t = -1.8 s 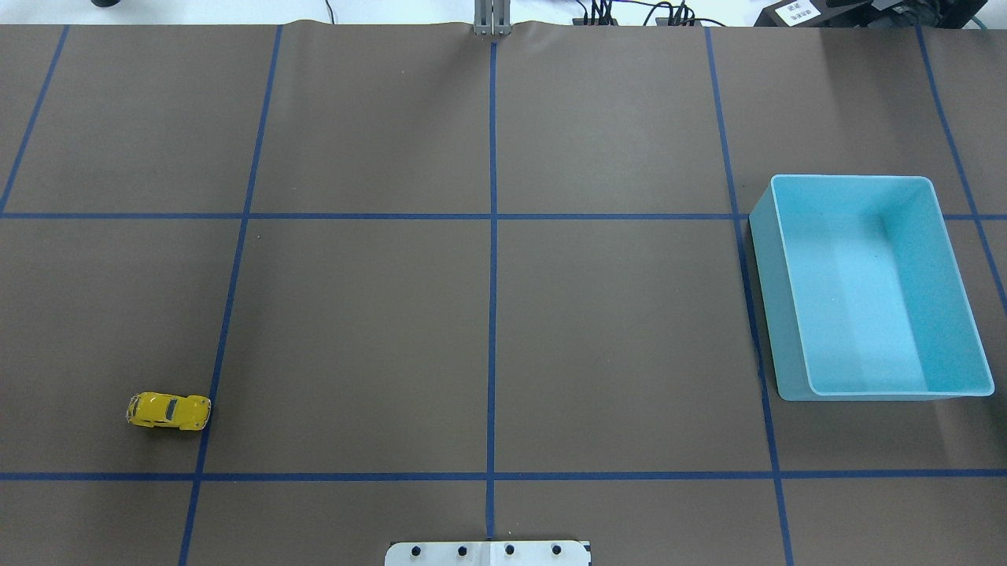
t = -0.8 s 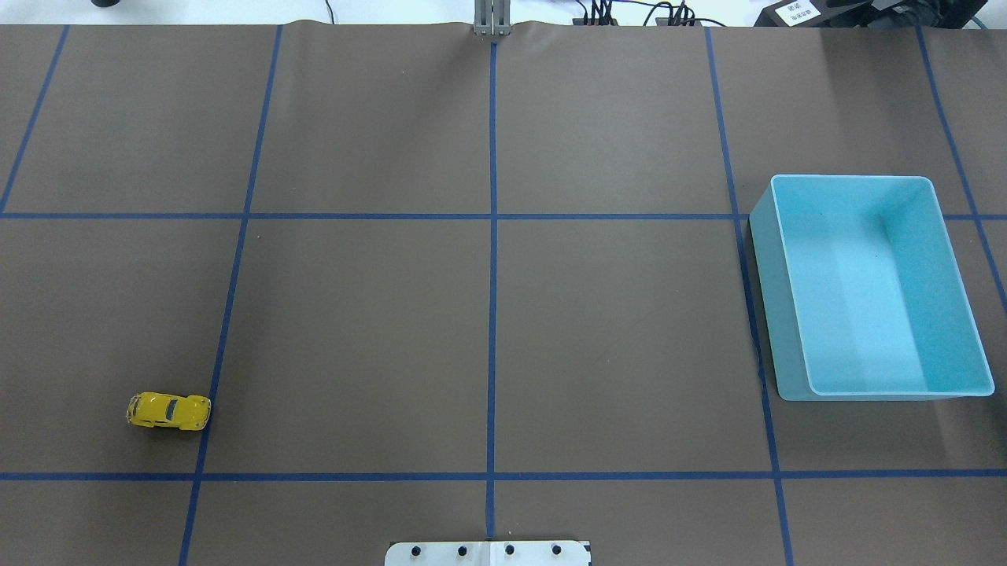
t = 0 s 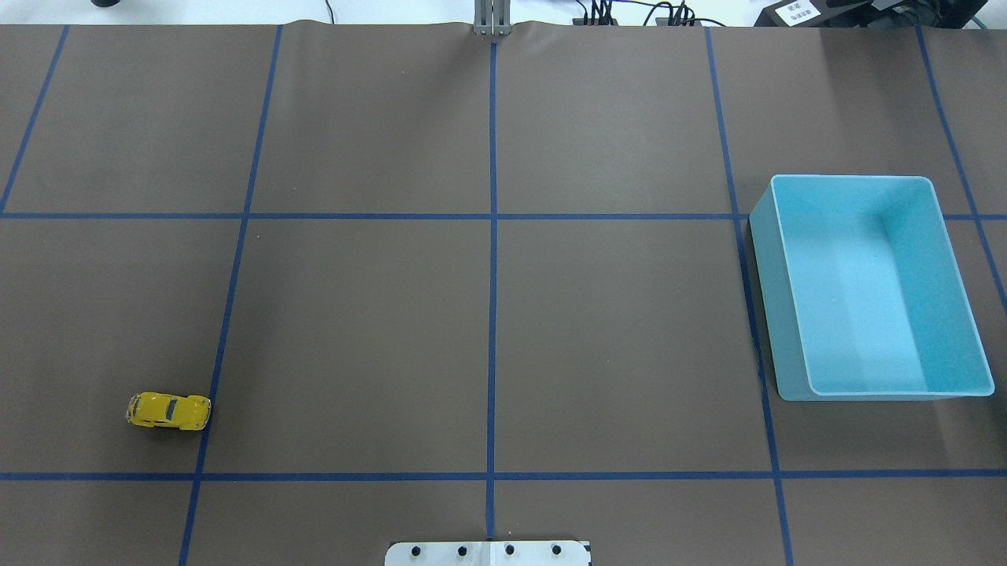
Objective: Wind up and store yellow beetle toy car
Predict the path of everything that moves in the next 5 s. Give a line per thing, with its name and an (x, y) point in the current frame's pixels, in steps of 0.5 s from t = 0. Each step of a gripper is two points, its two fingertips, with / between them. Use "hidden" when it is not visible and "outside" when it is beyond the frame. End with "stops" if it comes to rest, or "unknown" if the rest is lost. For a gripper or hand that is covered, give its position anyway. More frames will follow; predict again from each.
robot's left gripper: outside outside outside outside outside outside outside/(31, 259) (110, 271)/(121, 338) (132, 344)/(120, 418) (184, 384)/(165, 452) (191, 380)/(172, 444)

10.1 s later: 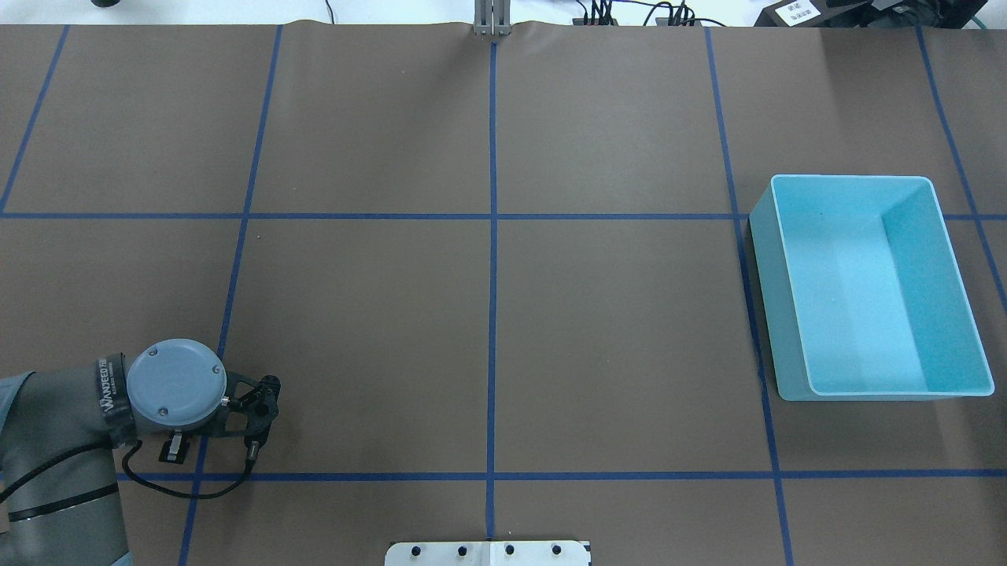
yellow beetle toy car: hidden (164, 404) (168, 389) (186, 372) (211, 361) (219, 358) (226, 355) stops
robot's left gripper: (191, 390)/(181, 423) (192, 381)/(183, 415) (180, 364)/(178, 399) (217, 343)/(212, 377) (233, 340)/(226, 373) (229, 340)/(222, 373) (243, 335)/(235, 367) stops

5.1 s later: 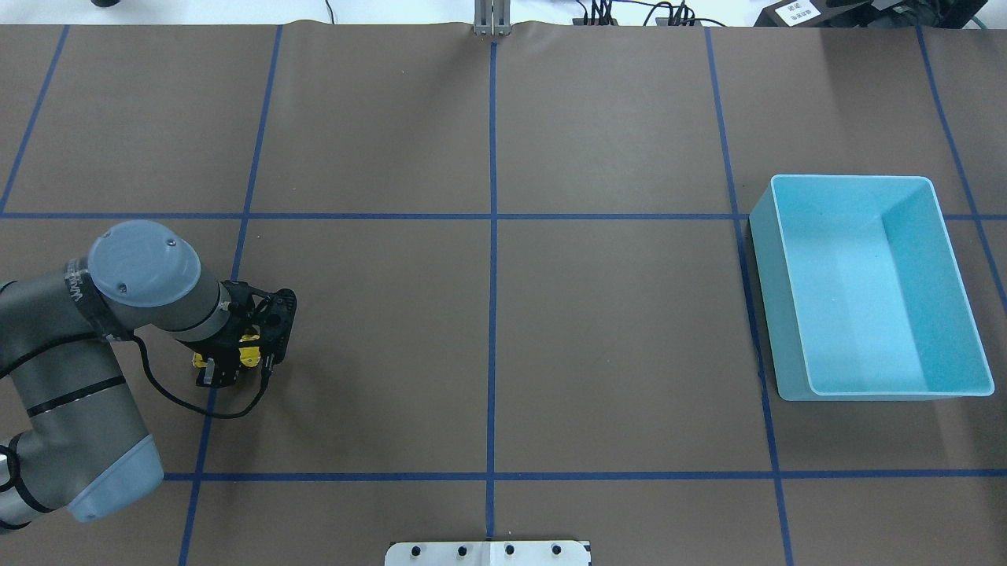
yellow beetle toy car: (227, 352) (225, 352) (222, 352) (212, 355) (203, 354) (192, 355) (183, 357) (177, 358) (172, 359) (166, 360) (163, 361)
robot's left gripper: (246, 332)/(238, 363) (247, 331)/(238, 362) (245, 331)/(236, 362) (235, 334)/(225, 366) (228, 334)/(218, 365) (218, 334)/(207, 366) (211, 337)/(200, 368) (206, 339)/(195, 370) (204, 339)/(192, 370) (198, 342)/(186, 373) (194, 344)/(182, 375)

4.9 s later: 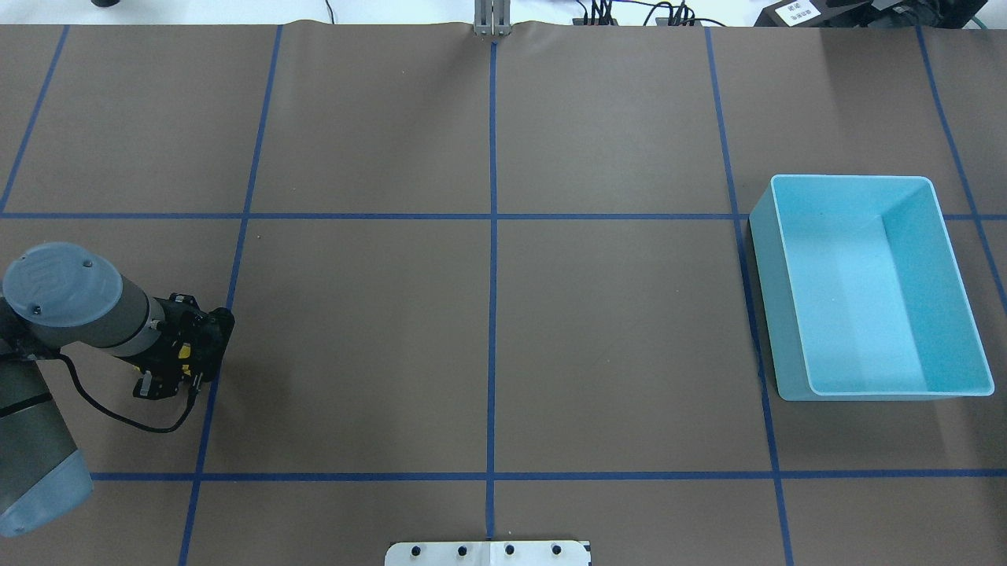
yellow beetle toy car: (164, 360) (161, 363) (287, 377) (413, 390) (509, 401) (568, 407) stops
robot's left gripper: (196, 342)/(184, 373) (191, 340)/(176, 379) (184, 315)/(164, 372) (170, 296)/(154, 354) (112, 257)/(119, 313) (10, 199)/(54, 240) outside outside outside outside outside
robot's right gripper: outside outside outside outside outside outside outside (818, 215)/(865, 178) (676, 324)/(701, 265) (575, 409)/(589, 344) (565, 450)/(575, 385)

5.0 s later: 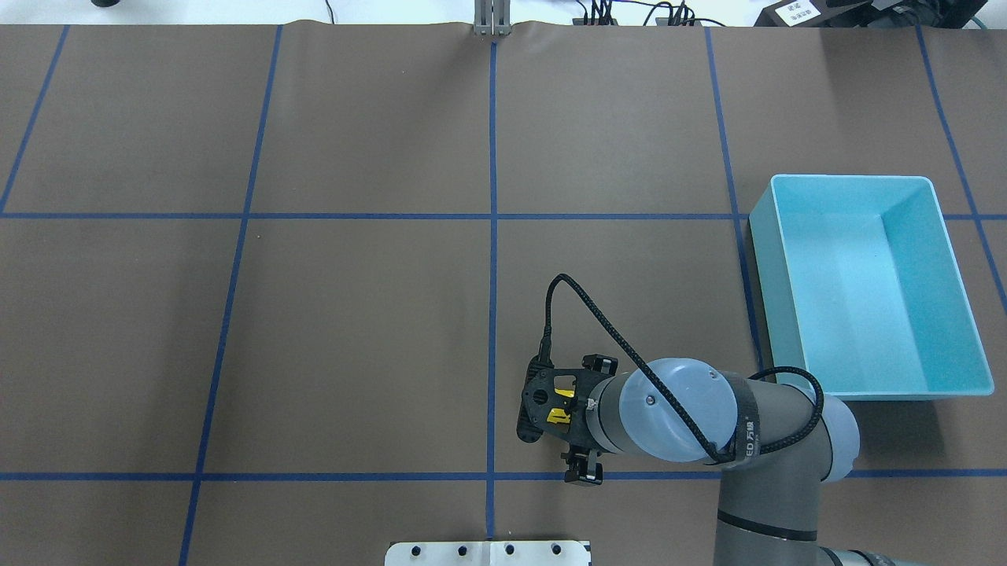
yellow beetle toy car: (570, 407) (570, 407) (570, 407) (570, 407) (570, 408) (568, 405) (580, 358) (663, 272) (823, 253) (916, 263) (899, 263)
robot's right gripper: (565, 450)/(575, 385) (569, 433)/(579, 369) (561, 430)/(570, 368) (559, 431)/(568, 370) (555, 432)/(564, 371) (556, 417)/(560, 387) (547, 377)/(554, 345) (637, 289)/(642, 255) (822, 269)/(816, 234) (913, 284)/(903, 252) (892, 274)/(883, 246)

